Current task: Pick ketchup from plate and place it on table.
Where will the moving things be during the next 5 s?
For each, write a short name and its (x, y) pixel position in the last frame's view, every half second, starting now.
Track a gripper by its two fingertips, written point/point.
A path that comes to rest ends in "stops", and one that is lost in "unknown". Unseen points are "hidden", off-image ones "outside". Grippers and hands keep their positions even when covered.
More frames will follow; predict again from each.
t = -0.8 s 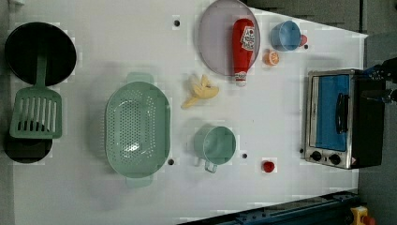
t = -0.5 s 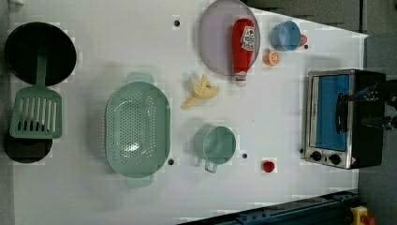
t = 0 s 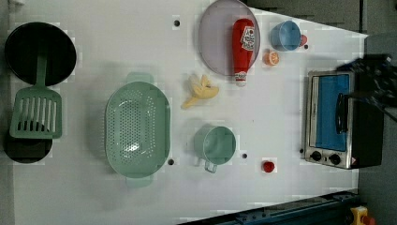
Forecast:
red ketchup bottle: (243, 50) (243, 50) (243, 50) (243, 50) (244, 45) (244, 42) (249, 48) (282, 54) (314, 62) (295, 83) (275, 104)
black robot gripper: (337, 68)/(345, 96) (275, 57)/(293, 74) (259, 56)/(272, 67) (243, 55)/(252, 59) (235, 49)/(243, 52) (236, 43)/(243, 45) (242, 47)/(249, 50) (274, 54)/(281, 57) (304, 62)/(313, 66) (289, 78)/(300, 84) (273, 94)/(288, 102)

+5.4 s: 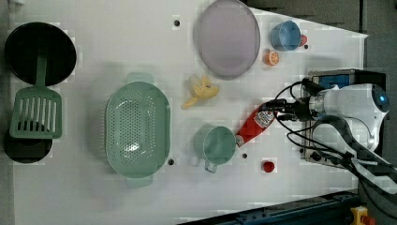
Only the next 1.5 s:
black robot gripper: (259, 108)/(277, 118) (303, 98)/(319, 115) (347, 88)/(361, 112) (372, 82)/(385, 110)

